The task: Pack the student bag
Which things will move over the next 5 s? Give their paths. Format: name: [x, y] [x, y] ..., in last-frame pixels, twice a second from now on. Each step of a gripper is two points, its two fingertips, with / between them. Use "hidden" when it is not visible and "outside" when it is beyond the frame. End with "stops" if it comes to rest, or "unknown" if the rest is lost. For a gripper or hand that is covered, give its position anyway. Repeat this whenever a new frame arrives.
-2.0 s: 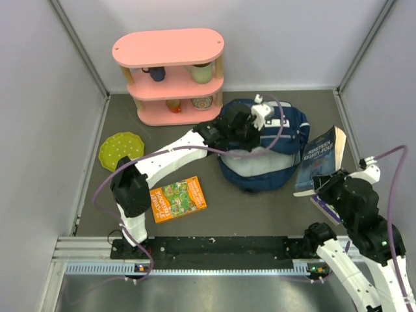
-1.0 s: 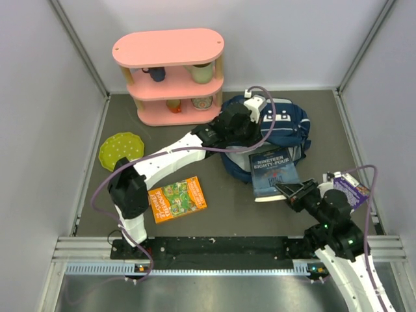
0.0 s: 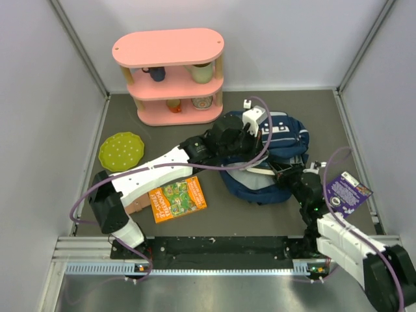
navy blue backpack: [264, 157] [265, 159] [262, 159] [260, 158] [260, 158] [266, 162] [268, 159] [265, 155] [263, 150] [261, 146] [261, 146]
blue Nineteen Eighty-Four book: [266, 151] [262, 148] [262, 149] [263, 149] [264, 148] [273, 152] [275, 152] hidden hidden hidden hidden
left gripper: [256, 158]/[259, 155] [259, 160]/[263, 157] [257, 159]/[260, 156] [253, 159]/[257, 156] [251, 159]/[254, 156] [253, 155]/[256, 152] [250, 148]/[253, 144] [224, 161]/[230, 156] [197, 175]/[207, 167] [171, 189]/[183, 179] [162, 204]/[174, 191]
right gripper: [268, 162]/[270, 168] [265, 162]/[267, 167] [266, 164]/[268, 171] [266, 164]/[268, 174] [263, 165]/[267, 178] [259, 174]/[268, 187] [255, 176]/[268, 187] [243, 178]/[258, 187] [232, 180]/[247, 187] [221, 183]/[237, 188] [202, 190]/[215, 191]

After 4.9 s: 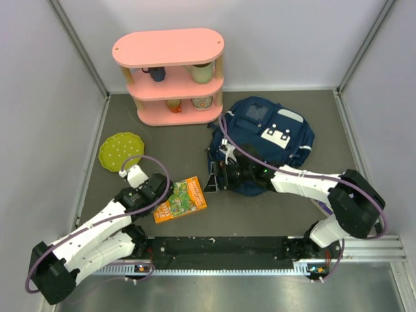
orange Treehouse book: [177, 199] [177, 199] [183, 195] [183, 193] [180, 188] [194, 166] [214, 165] [224, 180] [228, 183] [227, 177] [224, 169]
left gripper: [161, 203]/[174, 190] [165, 209]/[175, 199] [163, 209]/[172, 200] [162, 211]/[170, 203] [171, 197]/[158, 179] [171, 182]/[172, 167] [187, 177]/[197, 159] [196, 178]/[208, 165] [207, 184]/[214, 176] [210, 182]/[215, 177] [210, 177]/[214, 174]
right gripper: [203, 190]/[216, 192] [195, 187]/[206, 187] [199, 187]/[206, 188] [198, 186]/[204, 187] [195, 182]/[200, 183] [212, 164]/[215, 166] [233, 165]/[237, 168] [242, 180]/[246, 183] [246, 183]/[250, 186] [248, 181]/[255, 187] [248, 179]/[260, 188]

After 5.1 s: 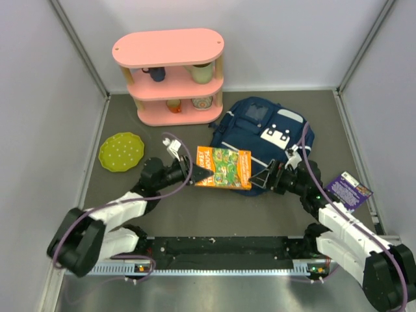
navy blue backpack: [261, 146] [261, 146] [261, 146] [261, 146] [261, 146] [261, 146] [261, 146] [262, 147] [266, 151] [270, 155] [272, 158]
orange Treehouse book: [224, 168] [226, 165] [230, 166] [236, 167] [282, 159] [315, 166] [317, 169] [318, 176] [302, 175] [286, 173] [278, 170]
left gripper: [211, 176]/[214, 173] [212, 173]/[215, 170] [215, 174]/[219, 170] [217, 174]/[222, 170] [218, 171]/[230, 161] [241, 182]/[252, 171] [244, 184]/[254, 176] [244, 177]/[248, 174] [256, 167]/[259, 164] [268, 157]/[271, 154] [273, 152]/[277, 149]
right gripper: [248, 179]/[261, 188] [247, 175]/[258, 182] [246, 171]/[254, 176] [247, 166]/[251, 169] [286, 161]/[289, 166] [314, 169]/[314, 176] [316, 172]/[316, 179] [318, 177]/[318, 184] [304, 176]/[305, 182] [289, 174]/[292, 179] [282, 173]/[285, 177]

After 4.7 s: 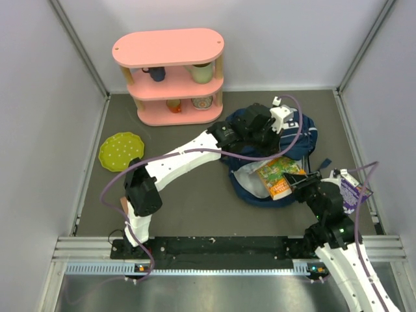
navy blue backpack: [272, 157] [272, 159] [273, 161] [273, 163] [273, 163] [273, 162] [275, 166] [273, 162] [271, 161] [271, 161] [263, 164]
orange Treehouse book: [280, 173] [278, 168] [276, 162] [272, 162] [274, 158] [276, 154] [276, 158] hidden hidden hidden hidden
left gripper: [273, 153]/[276, 150] [274, 152]/[277, 148] [275, 151]/[278, 147] [274, 151]/[278, 148] [273, 152]/[277, 149] [272, 153]/[276, 150] [269, 153]/[273, 150] [254, 169]/[266, 165] [232, 153]/[245, 144] [233, 159]/[238, 152] [223, 177]/[228, 172]
right gripper: [283, 174]/[286, 178] [282, 172]/[284, 177] [280, 170]/[282, 175] [275, 167]/[278, 172] [275, 165]/[279, 175] [274, 164]/[279, 177] [289, 166]/[296, 184] [305, 151]/[303, 167] [308, 156]/[313, 167] [300, 160]/[309, 168] [283, 157]/[294, 164]

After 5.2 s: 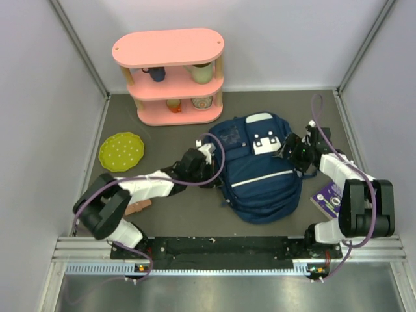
navy blue backpack: [257, 166] [242, 165] [227, 164] [224, 164] stops
purple paperback book: [341, 198] [341, 198] [341, 198] [341, 198] [341, 196] [336, 188] [320, 175] [304, 161] [291, 153] [268, 169] [251, 181]
left gripper: [216, 188]/[222, 183] [203, 186]/[209, 179] [190, 184]/[197, 175] [196, 173]/[207, 161] [203, 173]/[215, 163] [215, 166]/[228, 159] [221, 165]/[234, 158] [227, 164]/[240, 157] [230, 161]/[243, 154] [228, 170]/[240, 162] [227, 178]/[237, 169]
right gripper: [274, 154]/[287, 161] [287, 148]/[298, 156] [299, 142]/[309, 152] [331, 163]/[337, 172] [346, 185]/[350, 191] [335, 185]/[337, 191] [326, 174]/[328, 180] [316, 164]/[320, 168] [307, 155]/[310, 159] [284, 166]/[288, 170] [267, 174]/[271, 178]

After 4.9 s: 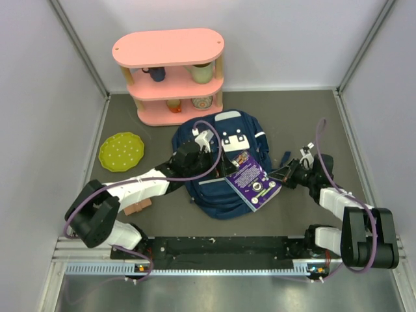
purple paperback book: [251, 181] [253, 183] [252, 184] [253, 183] [238, 152] [237, 137] [243, 139] [251, 142] [279, 150] [294, 160] [294, 162]
left gripper: [227, 177]/[237, 168] [226, 184]/[235, 177] [234, 186]/[243, 180] [241, 182]/[247, 177] [227, 152]/[231, 149] [224, 140]/[229, 136] [232, 139]/[236, 136] [231, 155]/[241, 146] [227, 188]/[237, 175] [236, 205]/[248, 192] [238, 207]/[249, 196]
right gripper: [267, 174]/[271, 177] [266, 176]/[275, 183] [263, 180]/[276, 187] [261, 181]/[276, 188] [264, 169]/[282, 182] [263, 161]/[278, 174] [259, 154]/[268, 162] [262, 152]/[266, 156] [285, 160]/[288, 164] [295, 168]/[298, 173] [295, 170]/[298, 175]

